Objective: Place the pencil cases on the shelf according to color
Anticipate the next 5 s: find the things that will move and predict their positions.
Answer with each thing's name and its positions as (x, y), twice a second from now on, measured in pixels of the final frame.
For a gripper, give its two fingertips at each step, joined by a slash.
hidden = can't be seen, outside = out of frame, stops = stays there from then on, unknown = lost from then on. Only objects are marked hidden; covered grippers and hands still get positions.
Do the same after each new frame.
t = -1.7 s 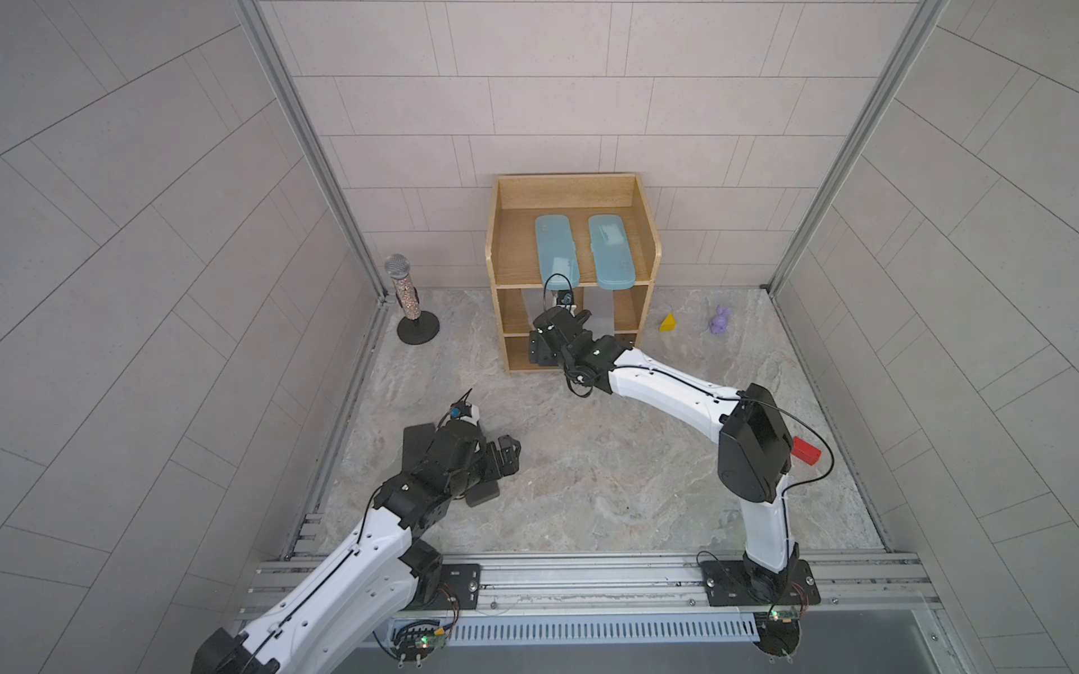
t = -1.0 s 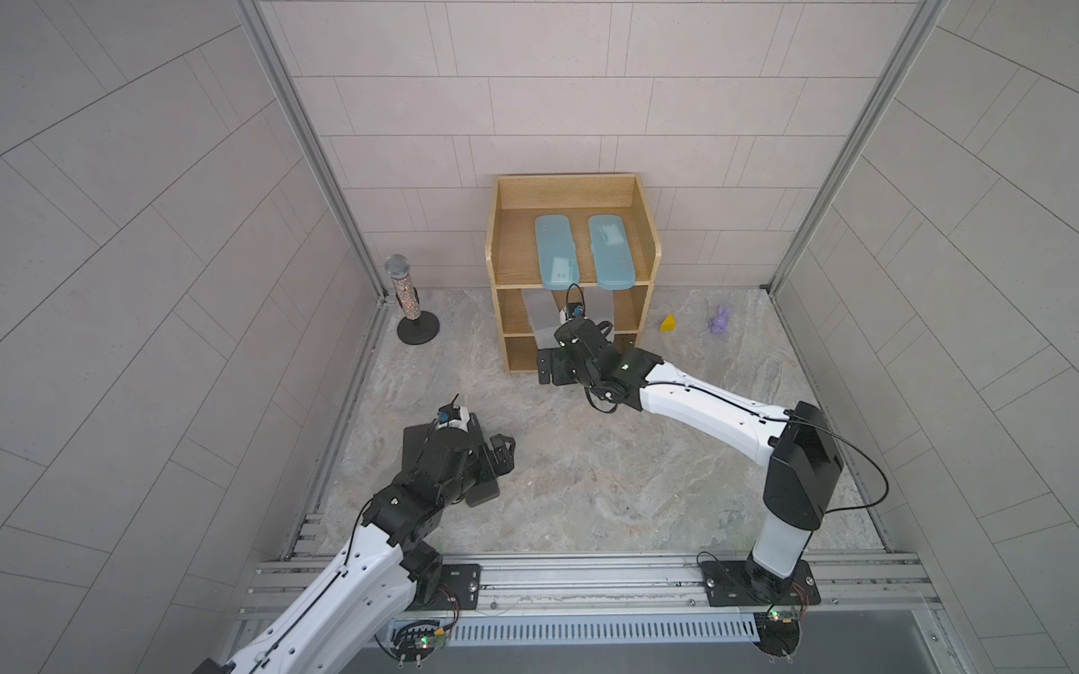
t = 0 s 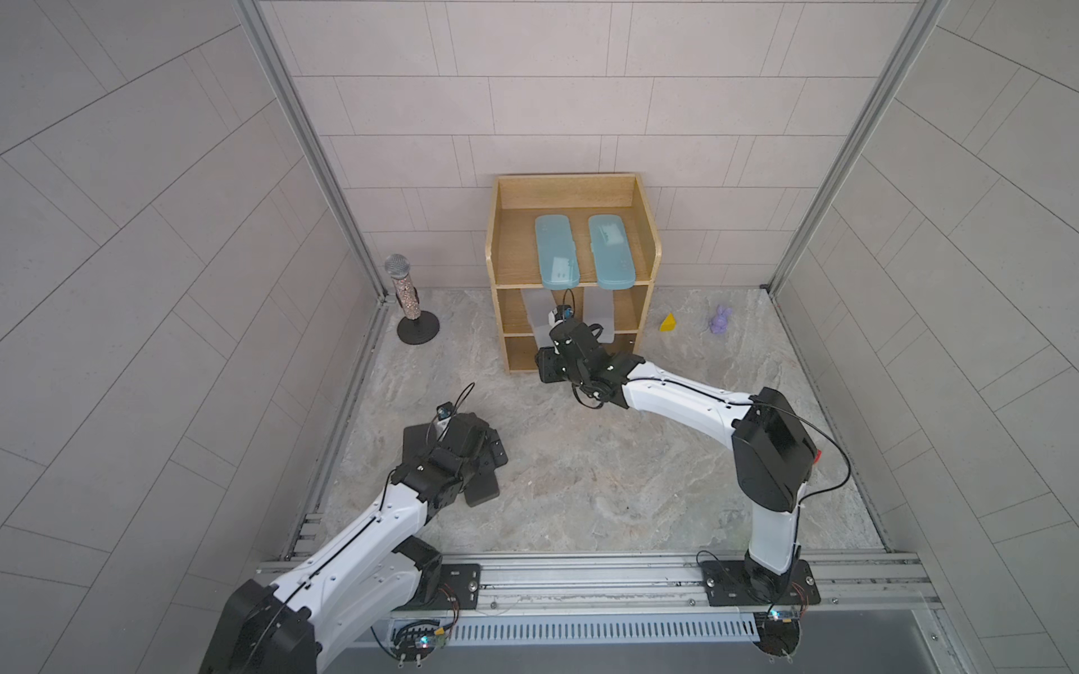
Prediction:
black pencil case: (470, 460) (470, 460) (491, 458) (544, 454) (572, 452) stops
black pencil case: (418, 470) (418, 470) (418, 470) (418, 470) (418, 470) (418, 470) (418, 470) (418, 470) (419, 470) (436, 469) (457, 469)
left gripper: (492, 433)/(504, 462) (491, 433)/(502, 462) (512, 436)/(520, 465) (564, 443)/(567, 473) (538, 433)/(545, 462) (454, 419)/(471, 445) (445, 423)/(463, 448) (474, 426)/(490, 452) (434, 415)/(453, 438) (446, 418)/(465, 440) (461, 420)/(479, 443)
right gripper: (539, 350)/(543, 379) (552, 381)/(560, 409) (574, 410)/(588, 438) (611, 432)/(624, 463) (623, 448)/(637, 480) (599, 451)/(612, 479) (580, 448)/(592, 473) (580, 449)/(592, 474) (578, 454)/(590, 480) (579, 458)/(591, 484) (582, 463)/(593, 488)

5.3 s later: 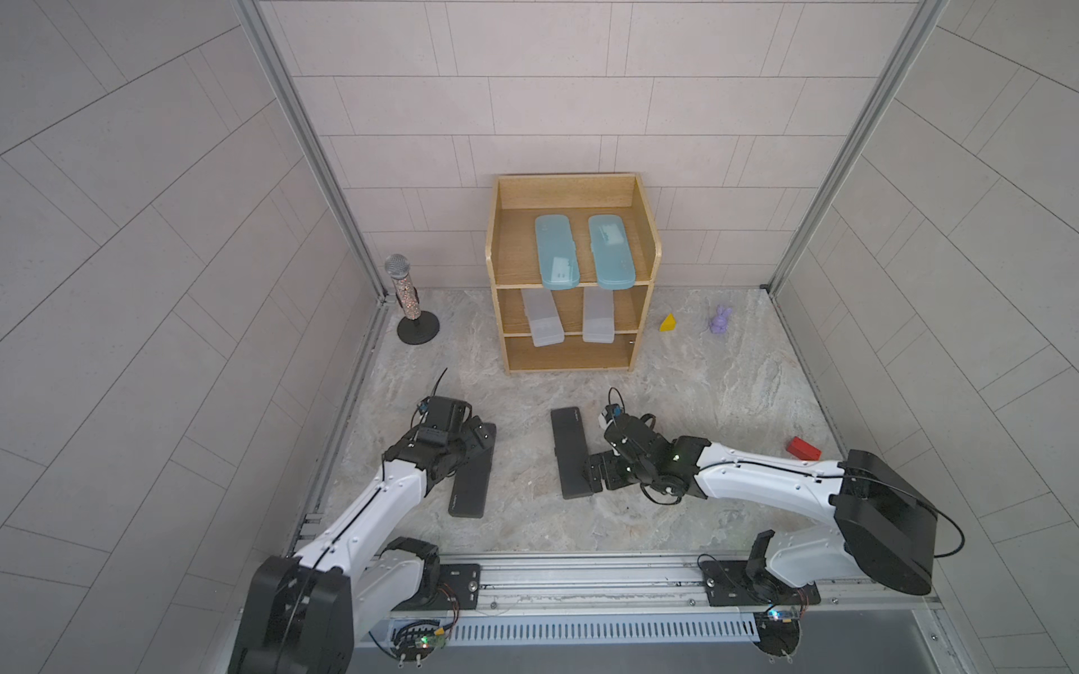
black pencil case: (572, 452) (572, 452) (572, 452) (573, 452) (593, 443) (603, 410) (600, 372) (596, 357) stops
left gripper: (474, 420)/(489, 445) (472, 420)/(486, 445) (477, 411)/(489, 438) (477, 413)/(489, 440) (481, 412)/(492, 441) (485, 407)/(498, 437) (490, 404)/(503, 434) (491, 407)/(504, 435) (487, 414)/(501, 441) (488, 422)/(500, 450) (499, 435)/(510, 463)
right gripper: (585, 465)/(595, 490) (556, 472)/(561, 499) (555, 482)/(558, 505) (560, 481)/(565, 504) (588, 476)/(592, 500) (600, 440)/(602, 463) (594, 397)/(596, 418) (590, 382)/(591, 403) (590, 391)/(593, 414) stops

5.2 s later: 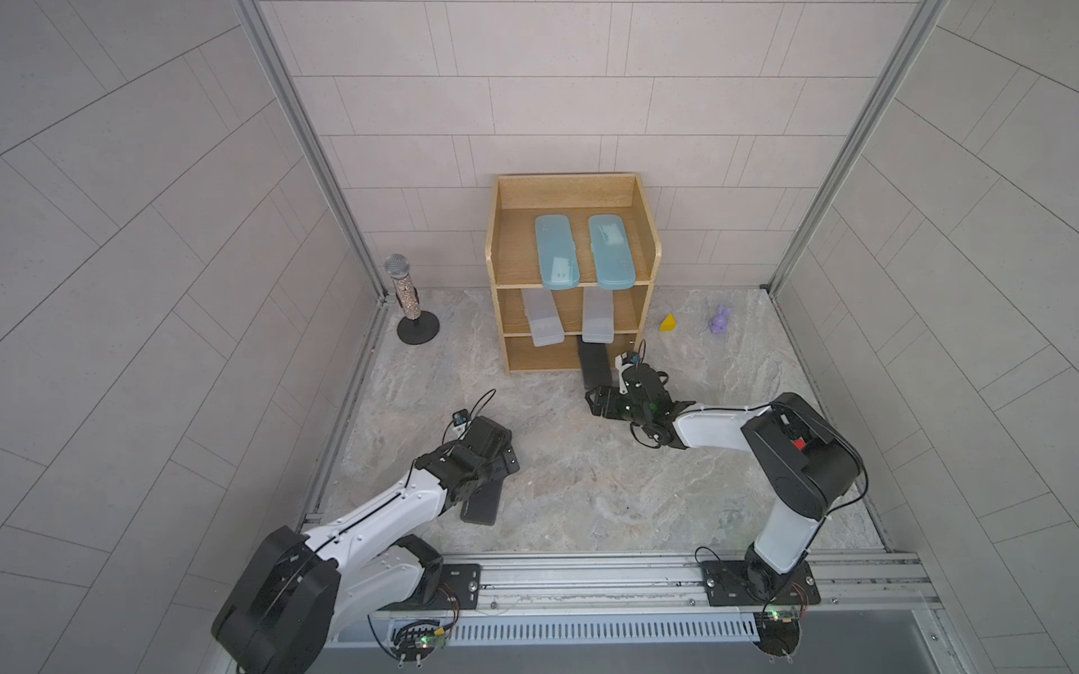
black pencil case: (487, 477) (487, 477) (504, 474) (517, 472) (518, 472) (517, 472) (527, 465) (550, 440) (548, 386) (542, 360) (538, 350)
left gripper: (506, 441)/(516, 468) (509, 459)/(514, 486) (533, 467)/(533, 494) (512, 450)/(521, 477) (481, 445)/(495, 472) (462, 444)/(477, 471) (464, 443)/(479, 469) (468, 441)/(483, 468) (472, 439)/(487, 466) stops
right gripper: (588, 394)/(595, 415) (598, 425)/(608, 451) (604, 456)/(616, 483) (576, 475)/(588, 505) (536, 494)/(544, 523) (507, 506)/(510, 534) (523, 494)/(526, 519) (547, 471)/(548, 496) (538, 414)/(540, 438) (528, 384)/(529, 407) (524, 372)/(524, 396)

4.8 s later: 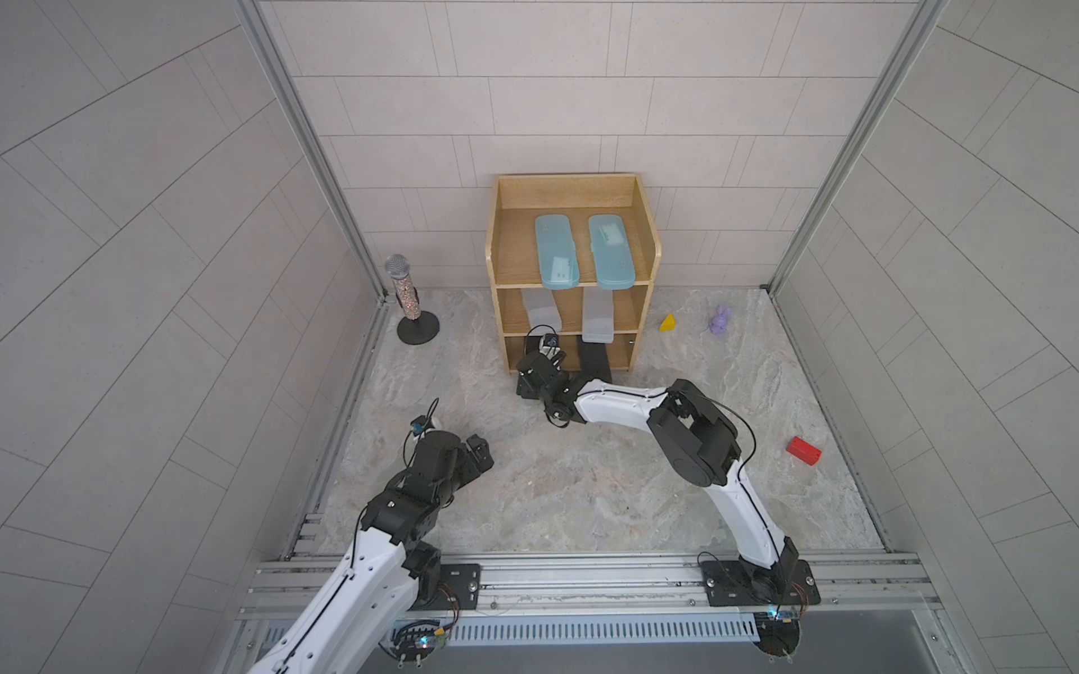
left gripper: (477, 436)/(491, 465) (478, 438)/(492, 465) (480, 438)/(492, 466) (480, 440)/(492, 467) (480, 440)/(492, 468) (480, 435)/(492, 463) (470, 411)/(484, 443) (467, 384)/(484, 415) (433, 382)/(454, 409) (439, 384)/(458, 412) (450, 389)/(464, 418)
right gripper: (524, 371)/(524, 394) (524, 375)/(523, 399) (528, 385)/(525, 410) (541, 403)/(541, 430) (539, 389)/(541, 411) (536, 396)/(541, 423) (632, 384)/(631, 421) (728, 379)/(715, 413) (717, 388)/(705, 416) (731, 381)/(715, 408) (720, 386)/(708, 413)

